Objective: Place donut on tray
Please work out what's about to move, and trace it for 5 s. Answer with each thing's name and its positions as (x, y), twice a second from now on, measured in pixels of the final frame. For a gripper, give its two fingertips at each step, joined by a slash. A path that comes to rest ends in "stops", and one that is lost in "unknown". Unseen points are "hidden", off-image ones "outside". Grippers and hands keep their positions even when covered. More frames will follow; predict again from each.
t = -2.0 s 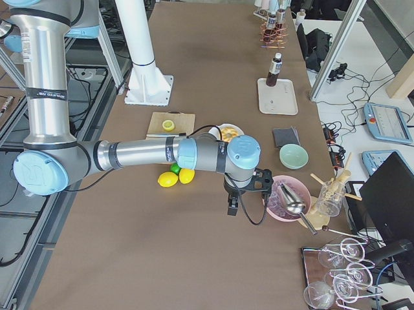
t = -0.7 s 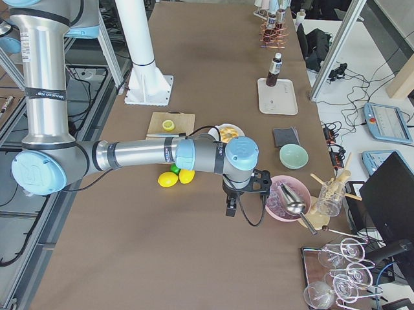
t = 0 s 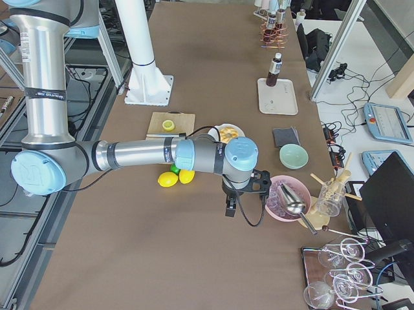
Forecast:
black two-finger gripper: (230, 216)/(230, 211) (230, 216)/(231, 210) (231, 216)/(231, 210) (231, 216)/(232, 210) (232, 215)/(232, 209) (233, 205)/(234, 199) (236, 184)/(236, 179) (238, 165)/(238, 159) (230, 162)/(231, 156) (223, 160)/(224, 153) (221, 159)/(221, 152)

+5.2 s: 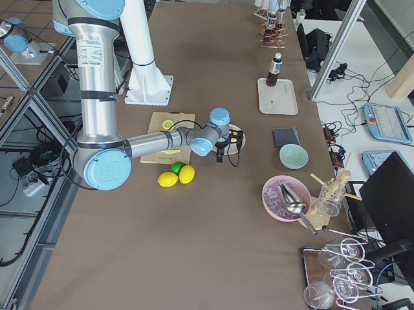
white plate: (227, 139) (228, 137) (231, 129) (241, 119) (262, 104) (270, 99) (275, 97) (279, 94) (280, 96) (279, 99) (279, 99)
golden glazed donut: (228, 135) (229, 133) (233, 126) (243, 114) (263, 101) (272, 97) (277, 96) (282, 95) (283, 96) stops
black two-finger gripper: (220, 159)/(221, 152) (221, 153)/(222, 149) (224, 146)/(225, 141) (232, 136)/(233, 131) (251, 117)/(252, 113) (258, 109)/(260, 106) (262, 105)/(264, 103) (265, 101)/(268, 99) (264, 103)/(268, 100) (263, 105)/(267, 102) (259, 125)/(262, 121)

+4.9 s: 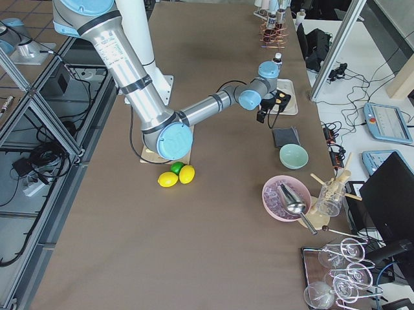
black two-finger gripper: (260, 122)/(263, 118) (255, 146)/(257, 141) (249, 170)/(251, 164) (244, 190)/(245, 184) (239, 210)/(240, 204) (238, 215)/(239, 209) stops

